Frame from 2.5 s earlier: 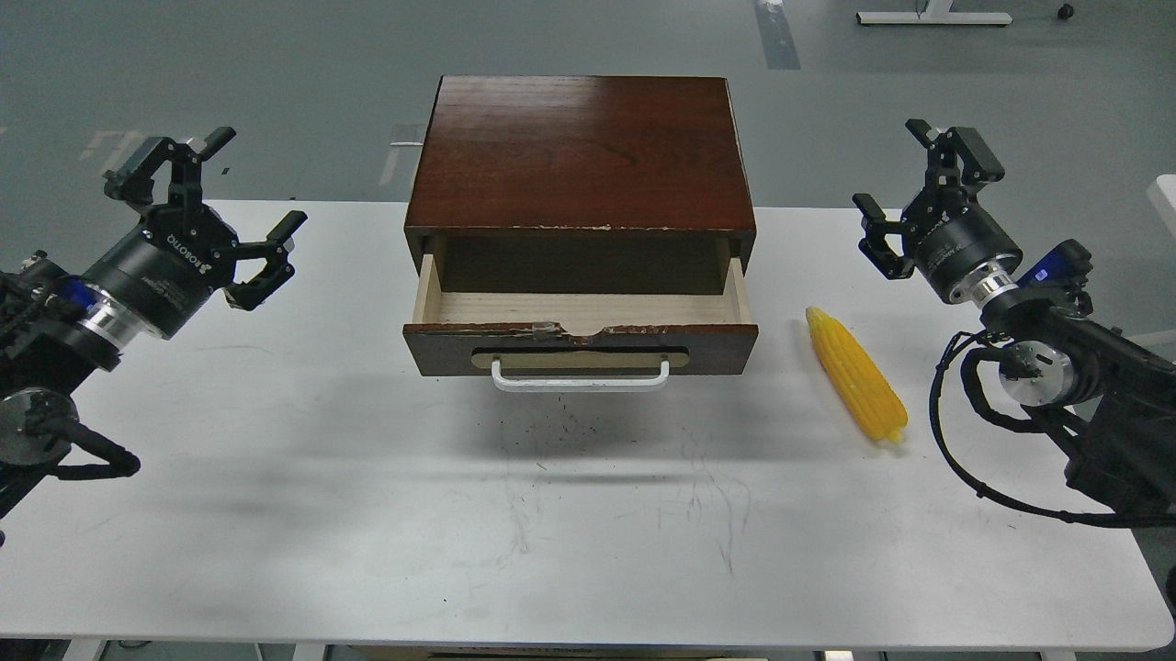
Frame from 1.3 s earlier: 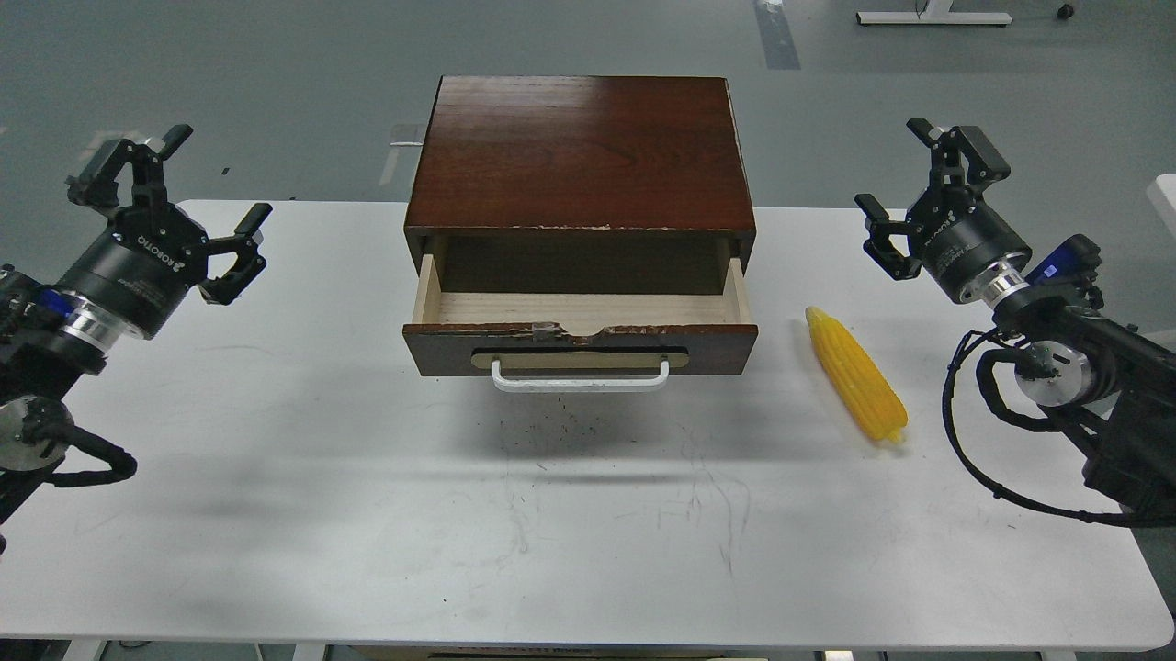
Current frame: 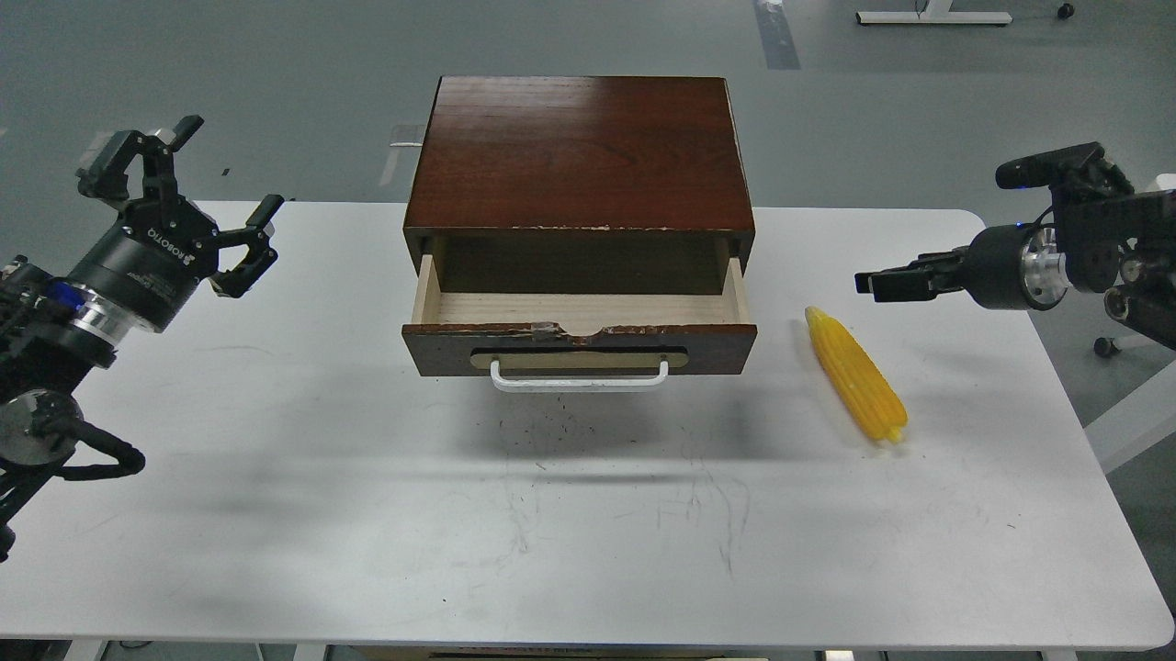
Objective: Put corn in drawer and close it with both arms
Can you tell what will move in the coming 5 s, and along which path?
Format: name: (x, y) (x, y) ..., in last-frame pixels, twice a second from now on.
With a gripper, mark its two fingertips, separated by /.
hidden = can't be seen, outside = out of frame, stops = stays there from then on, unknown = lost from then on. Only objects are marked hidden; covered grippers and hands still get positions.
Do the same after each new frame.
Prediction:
yellow corn cob: (856, 375) (857, 368) (858, 360) (867, 265) (803, 72) (599, 180) (521, 254) (547, 285) (559, 300) stops
robot's left gripper: (186, 114)/(265, 186) (184, 114)/(264, 186) (180, 113)/(259, 186) (170, 108)/(251, 181) (164, 98)/(247, 172) (145, 90)/(229, 166) (142, 88)/(227, 165) (142, 88)/(227, 165) (143, 90)/(227, 167) (145, 91)/(230, 167) (170, 98)/(251, 174)
robot's right gripper: (859, 278)/(917, 264) (838, 356)/(892, 330) (850, 381)/(861, 375) (876, 288)/(882, 285) (779, 46)/(788, 40) (520, 190)/(524, 180) (555, 274)/(556, 262) (574, 319)/(579, 263) (554, 278)/(564, 204) outside (976, 45)/(943, 119)

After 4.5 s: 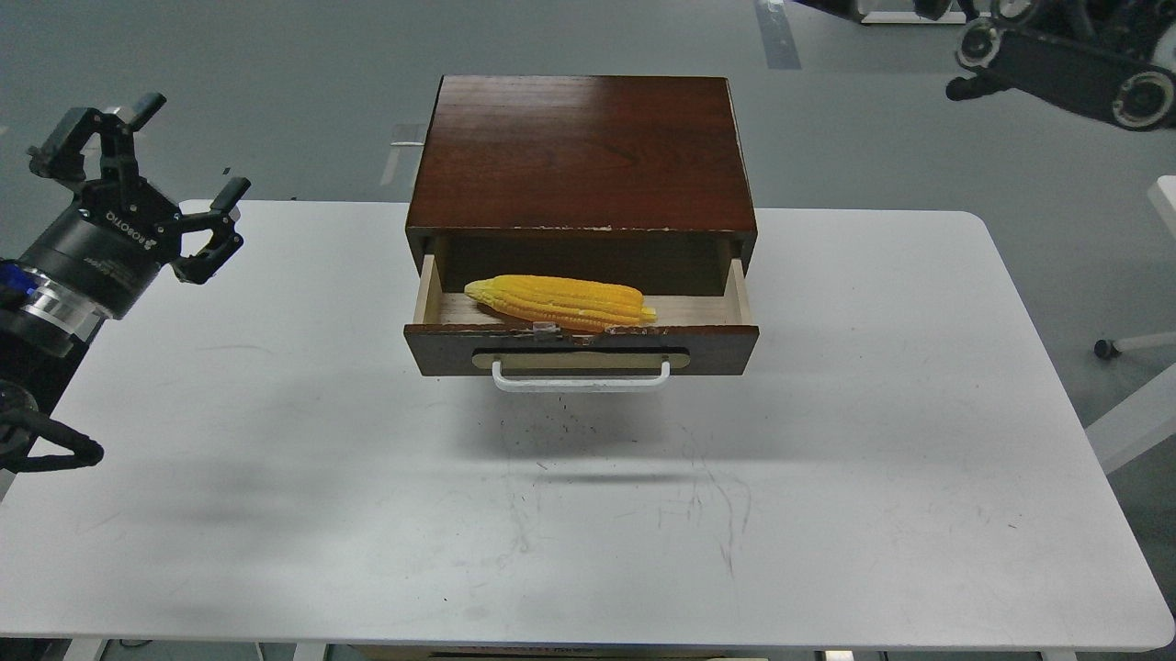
yellow corn cob: (560, 301) (560, 301) (560, 301) (560, 301) (560, 301) (560, 301) (560, 301) (560, 301) (562, 292) (564, 281) (555, 260)
wooden drawer with white handle: (581, 323) (581, 323) (581, 323) (581, 323) (581, 323) (581, 323) (581, 323) (581, 323) (581, 313) (582, 300) (579, 280)
robot's left gripper: (146, 91)/(230, 168) (171, 99)/(251, 174) (201, 61)/(268, 145) (465, 19)/(464, 66) (685, 389)/(654, 331) (653, 487)/(653, 486) (624, 440)/(624, 440) (597, 387)/(597, 387) (593, 368)/(593, 368) (596, 350)/(596, 350) (591, 342)/(591, 342)
robot's right gripper: outside (978, 52)/(943, 125) (971, 169)/(917, 231) (967, 177)/(913, 239) (969, 193)/(918, 254) (971, 199)/(920, 260) (969, 206)/(919, 266) (968, 211)/(919, 272) (968, 215)/(919, 275) (968, 228)/(919, 287) (968, 228)/(919, 287)

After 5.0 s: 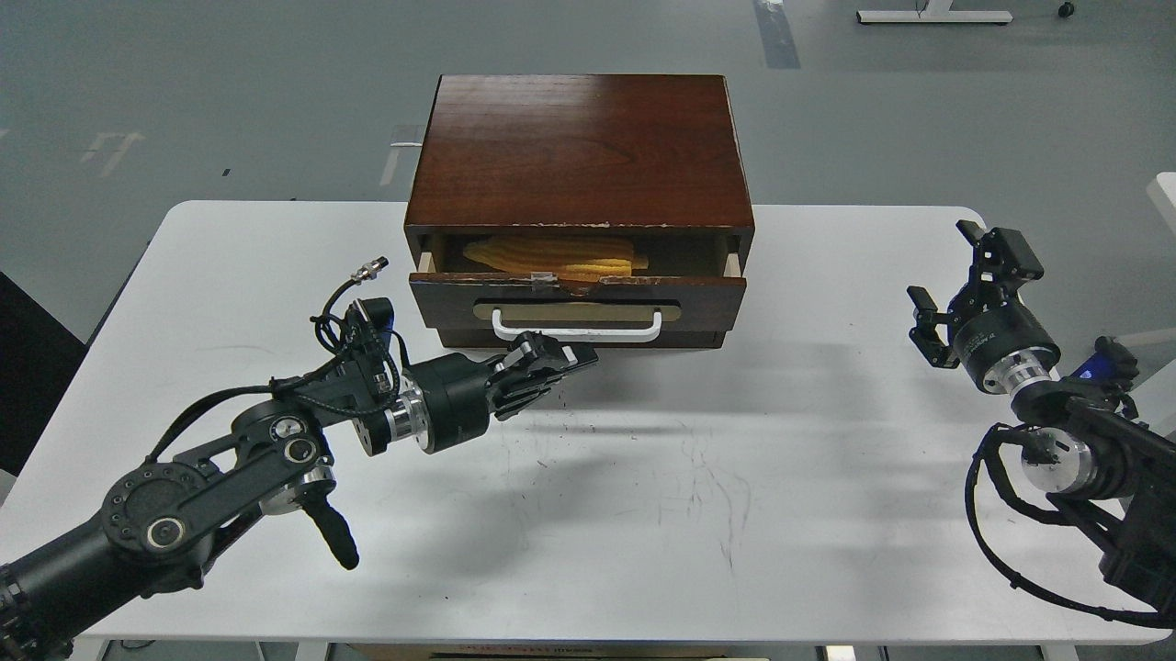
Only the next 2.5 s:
wooden drawer with white handle: (579, 279) (579, 264) (581, 243) stops
robot's left gripper: (591, 342)/(591, 342) (567, 314)/(567, 314) (552, 288)/(552, 288) (559, 295)/(559, 295) (453, 135)/(476, 214) (254, 135)/(308, 213)

